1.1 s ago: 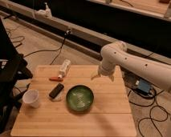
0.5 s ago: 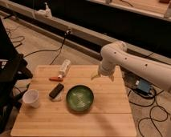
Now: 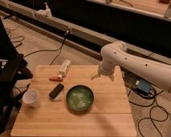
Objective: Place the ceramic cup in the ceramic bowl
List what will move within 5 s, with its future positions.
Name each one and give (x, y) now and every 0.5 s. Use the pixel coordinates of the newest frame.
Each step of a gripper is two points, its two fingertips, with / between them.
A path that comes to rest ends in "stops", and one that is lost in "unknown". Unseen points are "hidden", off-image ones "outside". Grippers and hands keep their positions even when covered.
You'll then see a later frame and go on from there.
robot's right gripper: (94, 79)/(112, 80) (94, 79)/(112, 80) (94, 79)/(112, 79) (88, 80)/(105, 79) (70, 76)/(87, 76) (60, 75)/(77, 74) (57, 75)/(75, 74) (48, 81)/(65, 77) (39, 88)/(57, 83) (33, 94)/(51, 88) (34, 97)/(48, 93)

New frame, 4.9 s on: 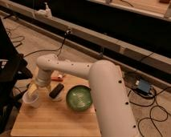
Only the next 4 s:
white ceramic cup: (32, 99) (33, 97) (40, 84) (55, 83) (69, 81) (81, 82) (82, 90) (81, 91) (81, 92)
robot's right gripper: (33, 97)/(49, 92) (40, 95)/(45, 93) (48, 82)/(49, 82) (64, 69)/(65, 69) (81, 72)/(82, 72) (89, 83)/(91, 83) (87, 90)/(92, 91) (82, 90)/(94, 93) (81, 87)/(93, 90)

